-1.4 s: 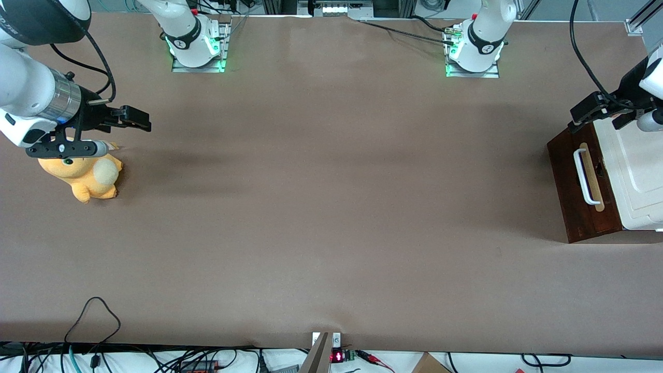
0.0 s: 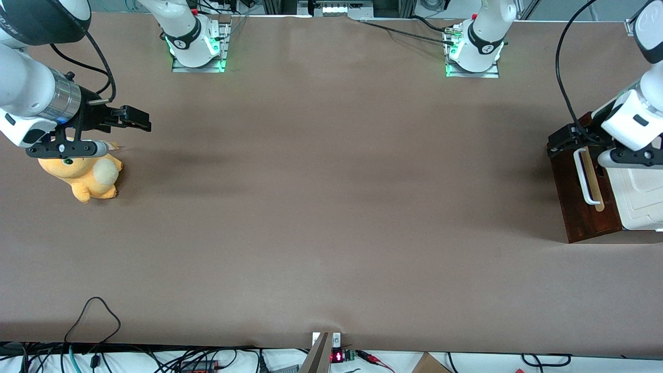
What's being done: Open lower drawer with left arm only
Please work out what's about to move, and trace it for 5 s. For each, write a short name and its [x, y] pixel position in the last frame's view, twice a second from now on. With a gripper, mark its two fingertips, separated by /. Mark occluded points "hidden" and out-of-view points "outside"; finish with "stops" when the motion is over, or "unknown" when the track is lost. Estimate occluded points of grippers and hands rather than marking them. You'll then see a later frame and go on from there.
wooden drawer with white handle: [639, 172] [639, 172] [639, 172] [639, 172] [639, 172] [639, 172] [639, 172] [639, 172] [639, 172] [635, 172] [625, 173]
gripper: [549, 154]/[588, 155] [550, 162]/[591, 158] [540, 163]/[578, 155] [548, 158]/[578, 158] [557, 168]/[588, 167] [556, 164]/[583, 158] [568, 164]/[593, 156] [578, 169]/[602, 162] [581, 171]/[600, 166] [585, 171]/[593, 168] [580, 172]/[585, 170]

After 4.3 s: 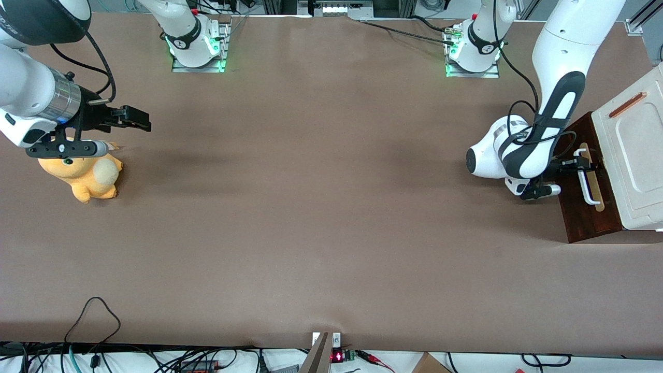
wooden drawer with white handle: [639, 172] [630, 173] [620, 174] [597, 175] [568, 177] [561, 178] stops
gripper: [584, 170]/[597, 167] [584, 171]/[589, 170] [571, 173]/[576, 171] [528, 176]/[533, 174] [506, 176]/[512, 174] [499, 178]/[522, 171] [499, 179]/[523, 171] [500, 180]/[526, 171] [504, 178]/[534, 167] [513, 164]/[552, 149] [538, 156]/[578, 147]

